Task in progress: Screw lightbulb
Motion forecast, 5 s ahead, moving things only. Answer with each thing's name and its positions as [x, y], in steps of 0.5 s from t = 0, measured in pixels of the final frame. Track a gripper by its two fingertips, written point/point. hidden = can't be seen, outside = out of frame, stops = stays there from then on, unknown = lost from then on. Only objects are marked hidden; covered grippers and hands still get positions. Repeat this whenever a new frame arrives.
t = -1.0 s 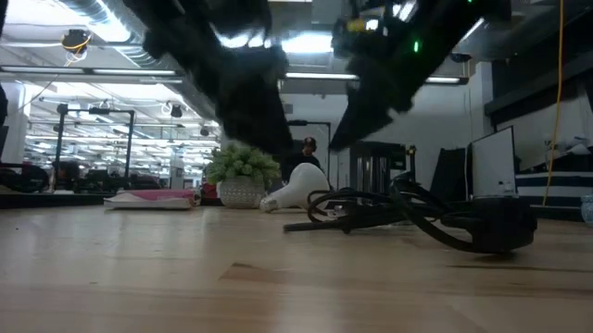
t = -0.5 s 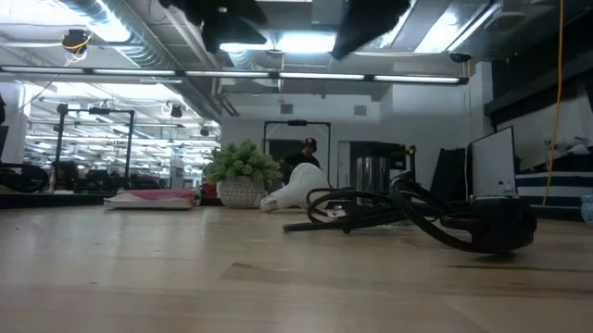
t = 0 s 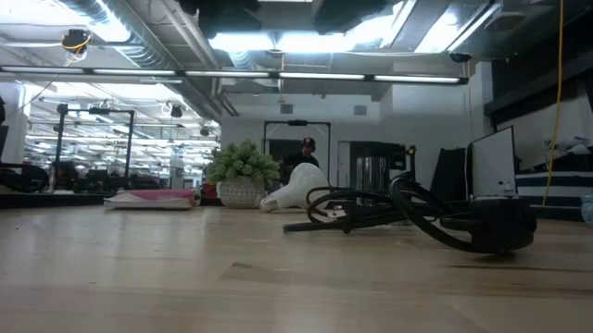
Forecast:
robot's left gripper: [260, 29]/[258, 12] [216, 10]/outside [200, 63]/[186, 50] [191, 79]/[176, 71] [189, 77]/[171, 69] [185, 91]/[166, 84] [163, 142]/[144, 135] [162, 146]/[142, 140] [162, 146]/[142, 141] [147, 146]/[126, 140] [150, 79]/[130, 65]
robot's right gripper: [314, 10]/[320, 18] [410, 38]/[409, 42] [474, 32]/[472, 38] [467, 22]/[459, 40] [504, 31]/[477, 58] [520, 41]/[489, 65] [527, 46]/[494, 68] [510, 81]/[485, 97] [468, 87]/[457, 95] [469, 89]/[458, 97] [477, 94]/[466, 101]

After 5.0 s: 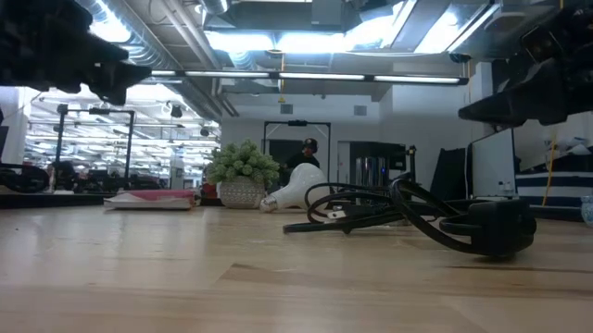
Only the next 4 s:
robot's right gripper: [477, 94]/[466, 101] [488, 65]/[476, 76] [493, 29]/[481, 46] [472, 53]/[470, 65] stops

